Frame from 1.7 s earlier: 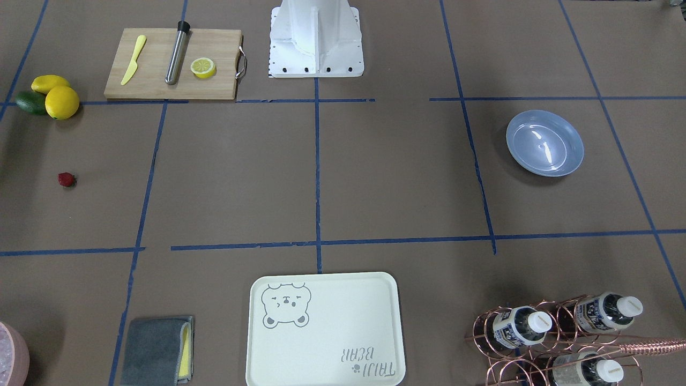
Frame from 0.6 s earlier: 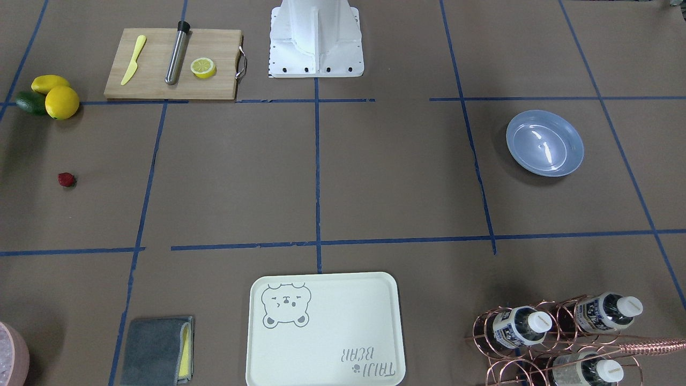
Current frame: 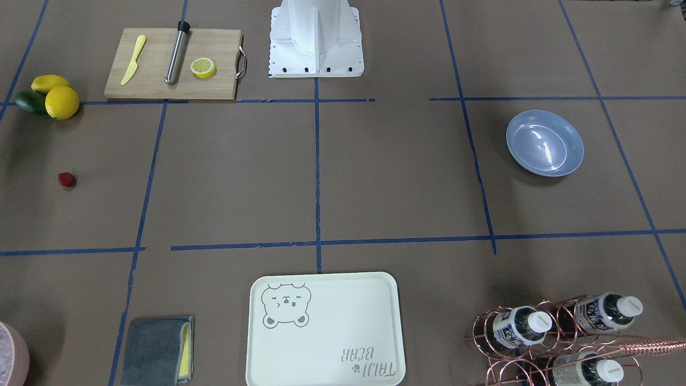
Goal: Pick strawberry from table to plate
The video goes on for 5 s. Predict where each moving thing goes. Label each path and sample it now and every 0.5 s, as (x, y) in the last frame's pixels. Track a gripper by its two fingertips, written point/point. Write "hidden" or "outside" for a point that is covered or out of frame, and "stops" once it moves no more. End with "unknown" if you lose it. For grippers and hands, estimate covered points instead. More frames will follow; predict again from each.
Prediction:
blue plate: (544, 143) (544, 143) (544, 143) (544, 143) (541, 142) (529, 142) (516, 142) (444, 153) (370, 166) (322, 173) (319, 170)
robot's left gripper: outside (681, 170)/(641, 152) (631, 169)/(602, 160) (592, 167)/(575, 162) (583, 161)/(568, 155) (570, 157)/(569, 157) (553, 154)/(552, 153) (502, 177)/(501, 177) (394, 188)/(393, 188) (362, 177)/(360, 177) (358, 174)/(357, 174)

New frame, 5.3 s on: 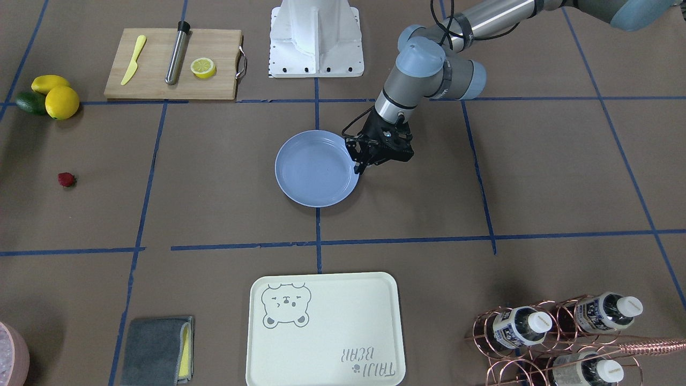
robot's left gripper: (356, 172)/(355, 172) (359, 172)/(351, 170) (398, 184)/(365, 175) (554, 206)/(509, 190) outside outside outside stops
robot's right gripper: outside outside outside outside outside outside (47, 161)/(3, 170) (78, 171)/(38, 178) (83, 177)/(48, 184) (81, 183)/(52, 188) (79, 182)/(50, 188)

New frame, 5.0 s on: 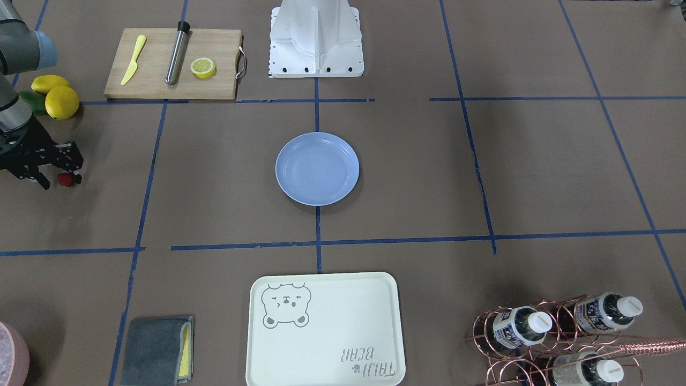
red strawberry: (66, 179) (69, 178) (122, 171) (214, 159) (306, 165) (312, 166) stops
robot's right gripper: (79, 182)/(50, 188) (76, 184)/(59, 187) (104, 175)/(90, 178) (219, 164)/(205, 166) (313, 173)/(300, 172) (328, 184)/(315, 183) (329, 181)/(317, 180) (324, 176)/(312, 175) (325, 173)/(313, 172) (324, 174)/(311, 173) (330, 177)/(294, 175)

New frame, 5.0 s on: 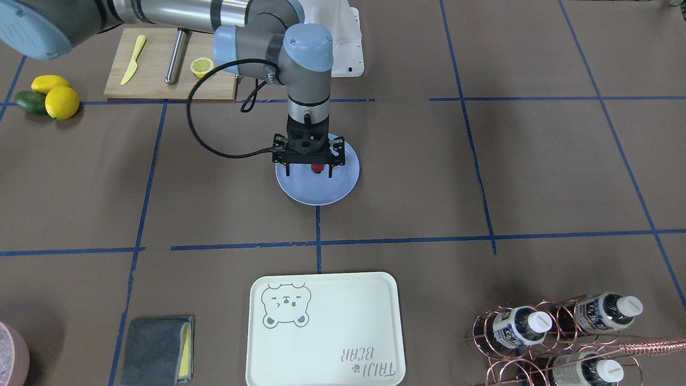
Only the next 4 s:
robot's right gripper: (327, 178)/(290, 177) (205, 211)/(156, 217) outside outside outside stops

